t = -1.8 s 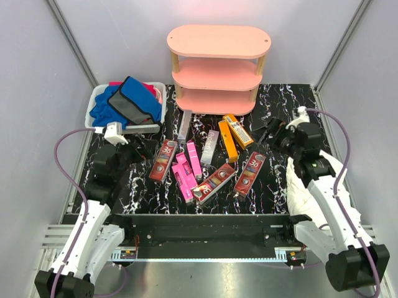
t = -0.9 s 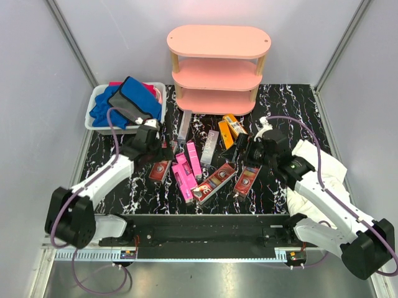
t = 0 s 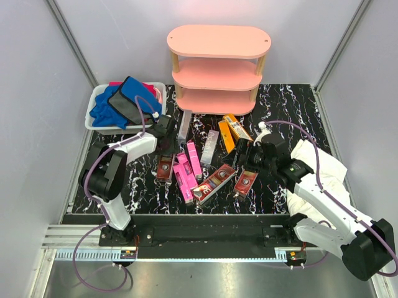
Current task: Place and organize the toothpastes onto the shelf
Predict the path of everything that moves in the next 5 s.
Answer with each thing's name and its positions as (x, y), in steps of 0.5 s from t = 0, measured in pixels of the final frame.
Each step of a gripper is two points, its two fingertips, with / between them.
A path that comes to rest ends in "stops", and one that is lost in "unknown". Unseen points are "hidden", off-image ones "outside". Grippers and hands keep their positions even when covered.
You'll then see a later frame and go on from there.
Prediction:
red 3D toothpaste box: (166, 160) (167, 152) (169, 144) (181, 145) (184, 141) (184, 141) (190, 137) (198, 130) (193, 111) (189, 93) (191, 79)
left gripper: (175, 151)/(160, 151) (174, 141)/(163, 145) (173, 131)/(167, 139) (182, 132)/(174, 141) (184, 129)/(177, 140) (184, 128)/(176, 141) (174, 131)/(166, 145) (162, 136)/(154, 151) (161, 142)/(153, 156) (160, 147)/(152, 162) (161, 152)/(154, 165)
right gripper: (224, 158)/(233, 168) (217, 162)/(227, 172) (208, 167)/(219, 178) (187, 178)/(197, 191) (186, 167)/(193, 180) (188, 160)/(194, 169) (194, 153)/(201, 162) (202, 145)/(211, 153) (197, 124)/(206, 132) (193, 104)/(202, 113) (192, 88)/(200, 98)

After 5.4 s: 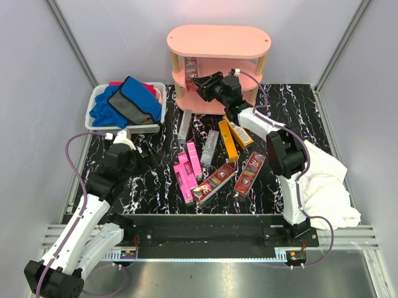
left gripper: (162, 156)/(154, 168) (164, 157)/(156, 171) (167, 162)/(158, 174) (168, 163)/(158, 174) (168, 163)/(158, 174) (168, 163)/(158, 175) (168, 164)/(158, 175) (170, 165)/(159, 176) (188, 167)/(179, 181) (216, 169)/(207, 185) (232, 169)/(224, 186)
right gripper: (191, 79)/(198, 91) (190, 75)/(197, 86) (187, 73)/(197, 91) (192, 85)/(199, 100) (192, 86)/(196, 94) (185, 85)/(189, 93) (189, 92)/(194, 100) (206, 113)/(212, 121) (225, 143)/(231, 151) (236, 160)/(243, 168) (239, 163)/(246, 171)

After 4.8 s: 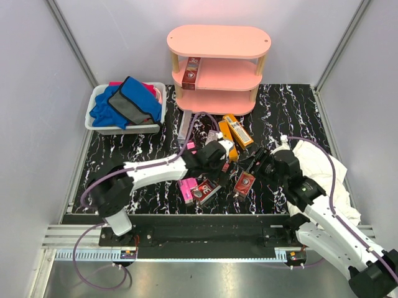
red 3D toothpaste box: (213, 184) (213, 184) (214, 178) (200, 162) (186, 151) (184, 149) (184, 146) (184, 146) (189, 141) (205, 134) (213, 124)
left gripper: (232, 169)/(223, 186) (231, 170)/(224, 186) (230, 166)/(221, 179) (211, 152)/(201, 162) (190, 140)/(180, 152) (186, 138)/(177, 150) (186, 136)/(176, 149) (186, 134)/(173, 152) (186, 132)/(172, 151) (183, 138)/(171, 153) (180, 142)/(169, 156)
right gripper: (238, 163)/(245, 170) (240, 163)/(247, 171) (241, 162)/(249, 171) (243, 157)/(251, 167) (230, 160)/(238, 171) (203, 170)/(212, 183) (188, 173)/(195, 187) (191, 166)/(196, 178) (193, 162)/(199, 171) (208, 152)/(216, 161) (217, 139)/(226, 148)

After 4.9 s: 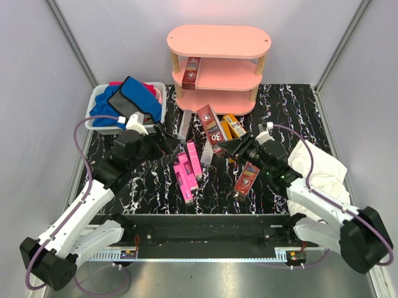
red 3D toothpaste box: (213, 129) (212, 110) (211, 89) (208, 81) (207, 75) (207, 73) stops
left gripper: (180, 141)/(170, 154) (178, 146)/(168, 159) (178, 147)/(168, 161) (177, 148)/(168, 162) (175, 149)/(167, 163) (175, 149)/(167, 163) (175, 149)/(167, 163) (176, 150)/(168, 164) (177, 152)/(169, 166) (180, 155)/(171, 167) (209, 154)/(201, 169)
right gripper: (216, 145)/(226, 153) (217, 124)/(227, 134) (213, 101)/(222, 111) (210, 91)/(218, 102) (208, 84)/(213, 95) (207, 82)/(211, 94) (205, 80)/(209, 93) (204, 80)/(207, 95) (209, 88)/(214, 104) (221, 105)/(229, 120) (236, 124)/(244, 138)

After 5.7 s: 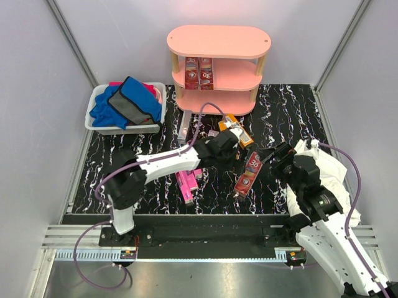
red 3D toothpaste box: (249, 174) (249, 174) (249, 174) (249, 174) (246, 171) (223, 153) (201, 150) (191, 146) (190, 145) (191, 144) (197, 142)
left gripper: (248, 153)/(241, 171) (263, 157)/(253, 175) (270, 162)/(260, 178) (268, 163)/(259, 177) (261, 158)/(252, 171) (232, 145)/(220, 153) (205, 141)/(194, 151) (196, 139)/(185, 149) (194, 137)/(183, 149) (195, 134)/(183, 149) (195, 132)/(183, 148)
right gripper: (256, 150)/(262, 163) (268, 151)/(273, 166) (280, 151)/(283, 169) (283, 151)/(285, 169) (281, 150)/(284, 168) (269, 147)/(274, 164) (233, 155)/(241, 167) (198, 165)/(206, 179) (195, 159)/(197, 177) (196, 160)/(200, 172) (202, 158)/(207, 169)

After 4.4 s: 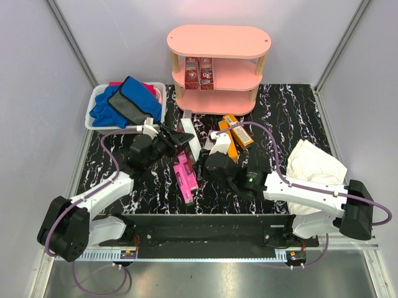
red 3D toothpaste box: (190, 144) (195, 143) (206, 136) (220, 124) (228, 108) (227, 92) (224, 79) (221, 73) (220, 71) (221, 72) (222, 74)
left gripper: (194, 135)/(183, 149) (197, 131)/(184, 148) (191, 135)/(178, 149) (189, 137)/(176, 149) (188, 139)/(176, 151) (188, 141)/(176, 153) (190, 143)/(178, 154) (192, 143)/(178, 155) (191, 144)/(178, 155) (190, 145)/(177, 156) (190, 147)/(177, 159)
right gripper: (195, 160)/(198, 173) (200, 160)/(204, 171) (210, 155)/(217, 165) (223, 143)/(233, 152) (231, 125)/(240, 134) (230, 106)/(239, 115) (227, 89)/(234, 99) (225, 82)/(229, 92) (221, 77)/(225, 90) (220, 80)/(224, 96) (222, 85)/(225, 101)

